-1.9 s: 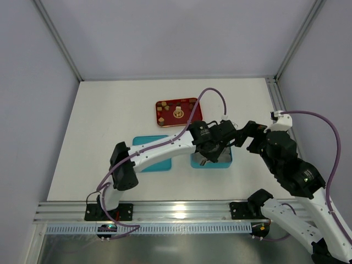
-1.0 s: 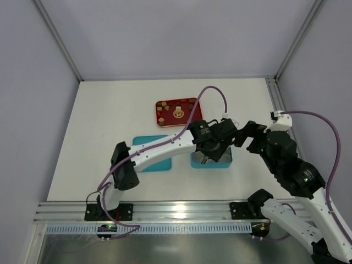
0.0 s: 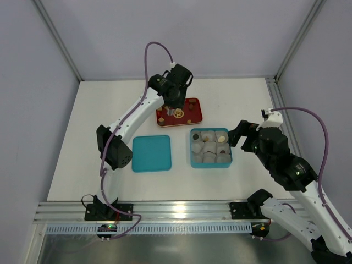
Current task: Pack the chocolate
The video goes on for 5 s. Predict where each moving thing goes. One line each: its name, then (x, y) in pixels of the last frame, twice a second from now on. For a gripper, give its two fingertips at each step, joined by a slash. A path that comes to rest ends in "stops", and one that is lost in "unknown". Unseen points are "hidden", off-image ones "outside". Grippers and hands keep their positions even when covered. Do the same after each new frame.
metal tongs: (174, 104) (173, 106) (175, 111) (175, 114) (175, 114) (175, 115) (176, 118) (190, 139) (198, 151) (200, 153) (202, 150)
robot's left gripper: (170, 105)/(179, 107) (169, 108)/(178, 110) (170, 114)/(179, 116) (172, 117)/(177, 118) (172, 117)/(176, 118) (171, 112)/(175, 113) (176, 121)/(180, 123) (191, 147)/(195, 149) (196, 153)/(200, 155) (196, 154)/(202, 158) (197, 151)/(205, 156)

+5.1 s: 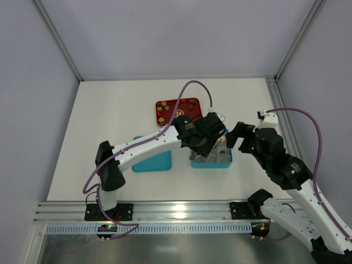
metal tongs: (202, 150) (197, 124) (185, 113) (184, 112) (185, 115) (185, 115) (183, 112) (181, 112) (186, 122) (188, 143) (187, 157)
robot's left gripper: (198, 149)/(206, 154) (187, 120)/(196, 123) (178, 112)/(185, 114) (180, 111)/(188, 113) (182, 115)/(188, 117) (183, 116)/(187, 117) (182, 112)/(186, 113) (179, 113)/(183, 114) (185, 124)/(189, 125) (186, 144)/(190, 146) (185, 156)/(189, 158)
robot's right gripper: (227, 134)/(248, 137) (225, 135)/(246, 138) (223, 137)/(243, 139) (223, 138)/(243, 140) (223, 139)/(243, 140) (223, 139)/(243, 141) (222, 139)/(242, 141) stops

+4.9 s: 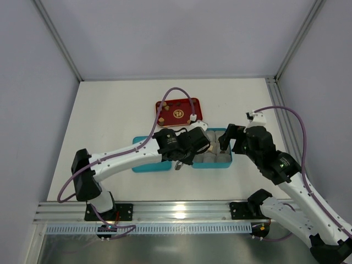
metal tongs: (187, 157) (189, 158) (191, 155) (194, 150) (180, 121) (171, 111) (163, 113) (160, 117) stops
robot's left gripper: (185, 156)/(189, 158) (186, 156)/(190, 159) (186, 156)/(192, 159) (191, 148)/(198, 151) (171, 116)/(179, 118) (170, 113)/(177, 115) (159, 115)/(166, 116) (155, 121)/(162, 123) stops

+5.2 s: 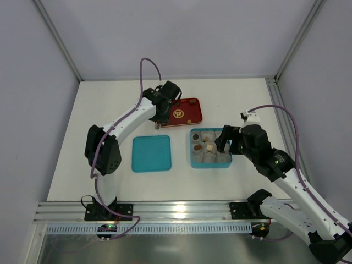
metal tongs: (159, 118) (159, 118) (159, 118) (160, 117) (160, 117) (161, 117) (161, 117) (161, 115) (163, 115) (175, 128) (194, 150)
robot's left gripper: (155, 121)/(162, 122) (156, 122)/(162, 123) (156, 122)/(161, 123) (157, 121)/(162, 121) (158, 121)/(163, 122) (159, 120)/(164, 121) (159, 121)/(164, 122) (160, 118)/(164, 119) (160, 117)/(164, 117) (174, 128)/(179, 129) (194, 152)/(198, 154)
robot's right gripper: (217, 140)/(236, 141) (217, 140)/(236, 141) (217, 140)/(236, 141) (217, 141)/(236, 142) (216, 141)/(235, 142) (216, 141)/(235, 142) (216, 141)/(235, 142) (216, 141)/(235, 142) (216, 141)/(235, 142) (218, 138)/(238, 139) (224, 135)/(244, 138)

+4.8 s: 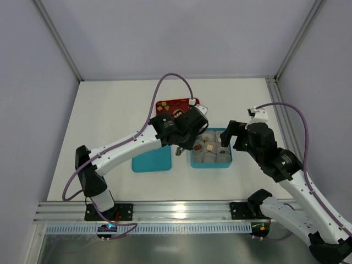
metal tongs: (188, 142) (201, 160) (207, 166) (208, 166) (208, 166) (208, 165) (195, 147) (145, 109) (120, 115) (118, 117) (117, 117)
robot's left gripper: (186, 142)/(190, 144) (202, 160)/(206, 162) (207, 165)/(211, 167) (207, 165)/(211, 168) (207, 165)/(212, 168) (206, 165)/(212, 168) (197, 145)/(202, 148) (136, 111)/(142, 110) (118, 121)/(124, 119) (114, 124)/(126, 120) (109, 119)/(125, 114)
robot's right gripper: (222, 135)/(242, 137) (224, 136)/(245, 138) (226, 135)/(247, 138) (226, 136)/(247, 139) (226, 136)/(247, 139) (226, 135)/(247, 138) (224, 136)/(244, 138) (219, 137)/(238, 138) (217, 138)/(236, 139) (216, 140)/(235, 141) (216, 141)/(235, 141)

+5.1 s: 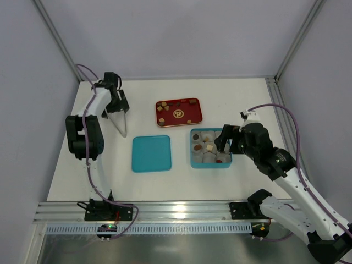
teal square lid: (152, 153) (152, 153) (152, 153) (152, 153) (153, 150) (152, 150) (151, 149) (150, 147) (151, 144) (153, 142) (154, 139)
robot's left gripper: (109, 118)/(124, 113) (122, 130)/(134, 127) (129, 151)/(137, 149) (132, 154)/(135, 153) (136, 153)/(136, 153) (137, 151)/(137, 151) (132, 148)/(133, 148) (130, 147)/(130, 147) (130, 144)/(130, 144) (132, 144)/(132, 144) (133, 143)/(134, 143)
robot's right gripper: (216, 141)/(235, 141) (212, 142)/(231, 142) (206, 144)/(223, 143) (202, 144)/(219, 144) (190, 144)/(207, 142) (177, 142)/(193, 139) (169, 143)/(185, 141) (164, 144)/(179, 143) (156, 142)/(170, 142) (157, 142)/(165, 145) (162, 139)/(163, 140)

